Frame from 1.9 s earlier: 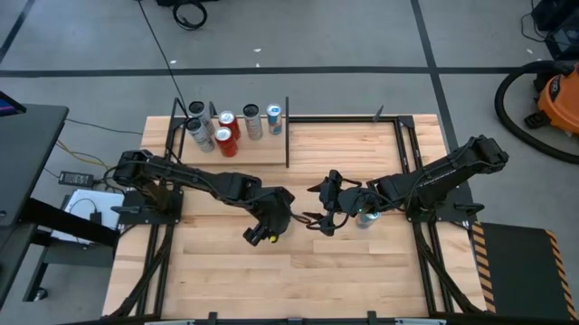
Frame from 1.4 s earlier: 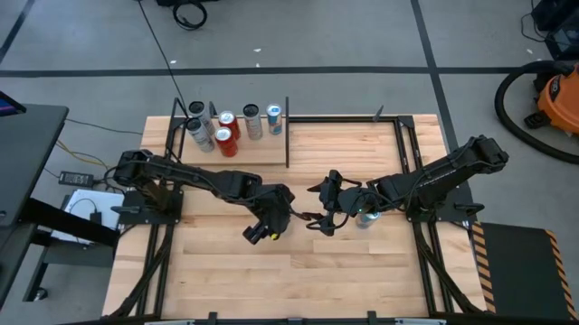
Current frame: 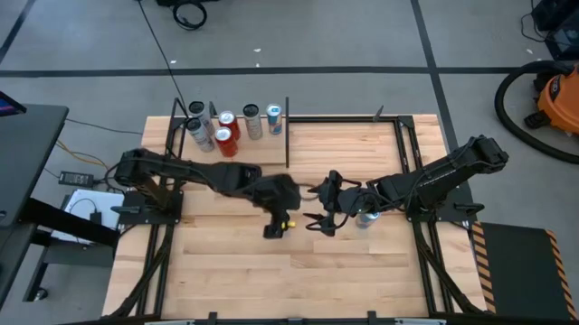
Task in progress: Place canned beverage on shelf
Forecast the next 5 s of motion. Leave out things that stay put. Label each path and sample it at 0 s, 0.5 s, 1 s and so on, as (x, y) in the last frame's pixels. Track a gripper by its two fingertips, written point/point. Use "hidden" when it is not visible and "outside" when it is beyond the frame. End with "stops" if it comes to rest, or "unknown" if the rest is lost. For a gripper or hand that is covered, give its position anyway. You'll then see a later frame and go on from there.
robot's left gripper: (297, 206)/(294, 226) (292, 229)/(289, 250) (290, 223)/(289, 244) (283, 230)/(282, 251) (283, 235)/(282, 256) (287, 221)/(289, 242) (277, 210)/(281, 230) (268, 199)/(273, 218) (265, 200)/(270, 219) (268, 185)/(272, 204) (276, 178)/(279, 198)

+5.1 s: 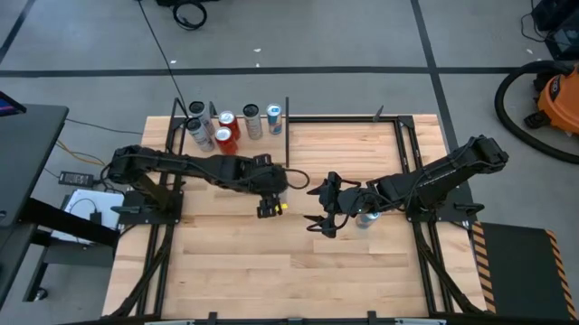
silver can with black top: (277, 199) (277, 199) (277, 199) (277, 199) (277, 199) (277, 199) (277, 199) (277, 199) (267, 183) (257, 167) (254, 153)
robot's left gripper: (277, 178)/(279, 198) (278, 178)/(280, 197) (280, 179)/(282, 198) (282, 181)/(284, 201) (284, 178)/(286, 197) (279, 177)/(282, 195) (280, 180)/(282, 198) (281, 182)/(283, 197) (277, 181)/(280, 196) (254, 153)/(260, 166) (246, 130)/(254, 142)

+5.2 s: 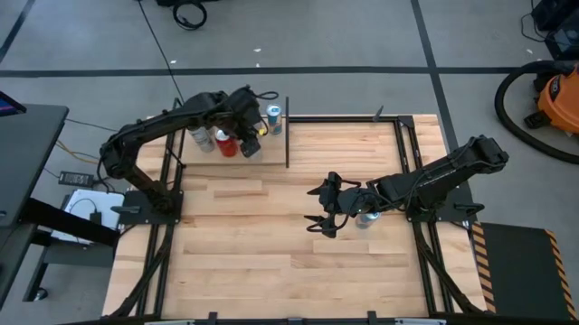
robot's left gripper: (247, 131)/(255, 143) (251, 130)/(258, 142) (248, 130)/(256, 142) (249, 128)/(257, 142) (251, 126)/(259, 140) (251, 120)/(260, 135) (259, 164)/(262, 183) (261, 198)/(259, 220) (261, 207)/(259, 229) stops
robot's right gripper: (304, 217)/(307, 194) (304, 217)/(308, 194) (304, 217)/(308, 194) (304, 217)/(308, 194) (304, 217)/(308, 194) (304, 217)/(308, 194) (327, 217)/(332, 195) (367, 212)/(376, 193) (372, 220)/(382, 203) (368, 224)/(378, 205) (365, 224)/(371, 212)

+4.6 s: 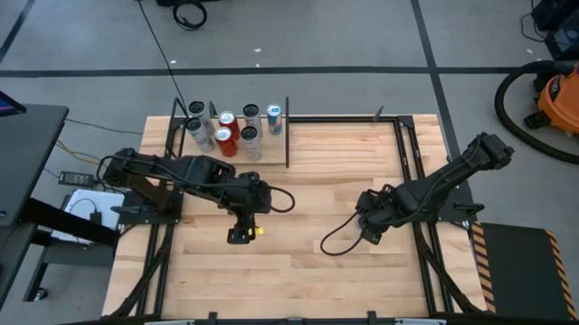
blue and silver can: (366, 217) (354, 211) (308, 173) (279, 135) (276, 131) (276, 129) (275, 127) (275, 132) (275, 136) (274, 140) (274, 142)
robot's left gripper: (262, 207)/(259, 229) (262, 207)/(259, 229) (251, 196)/(248, 218) (235, 164)/(238, 185) (234, 155)/(238, 175) stops
robot's right gripper: (366, 227)/(375, 208) (362, 221)/(369, 209) (316, 177)/(323, 164) (282, 138)/(288, 124) (281, 134)/(287, 120) (282, 132)/(286, 119) (281, 129)/(286, 117) (281, 135)/(284, 122) (278, 142)/(282, 129) stops

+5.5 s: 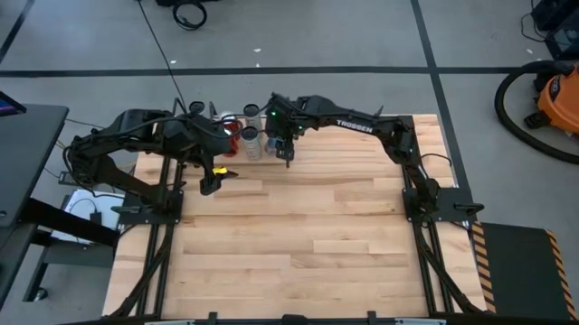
robot's right gripper: (278, 146)/(280, 132) (279, 145)/(282, 131) (279, 146)/(282, 130) (277, 144)/(279, 128) (273, 143)/(275, 127) (270, 137)/(273, 119) (278, 139)/(280, 123) (280, 136)/(281, 127) (280, 135)/(281, 131) stops

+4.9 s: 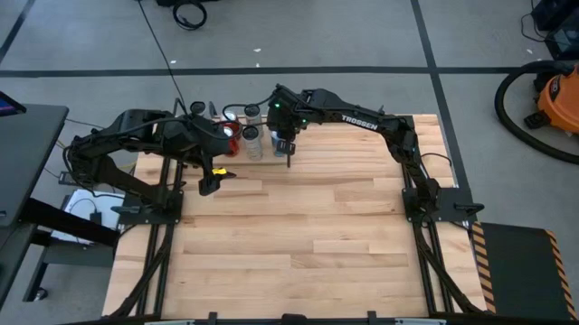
robot's left gripper: (233, 154)/(236, 176) (233, 154)/(236, 176) (233, 154)/(236, 176) (234, 154)/(235, 176) (216, 159)/(217, 180) (217, 175)/(216, 195) (231, 196)/(227, 215) (234, 204)/(230, 223) stops
robot's right gripper: (277, 137)/(278, 133) (276, 139)/(277, 135) (274, 138)/(275, 134) (277, 133)/(278, 129) (294, 120)/(294, 115) (328, 127)/(329, 121) (338, 164)/(338, 159) (339, 185)/(339, 180) (343, 192)/(343, 188) stops

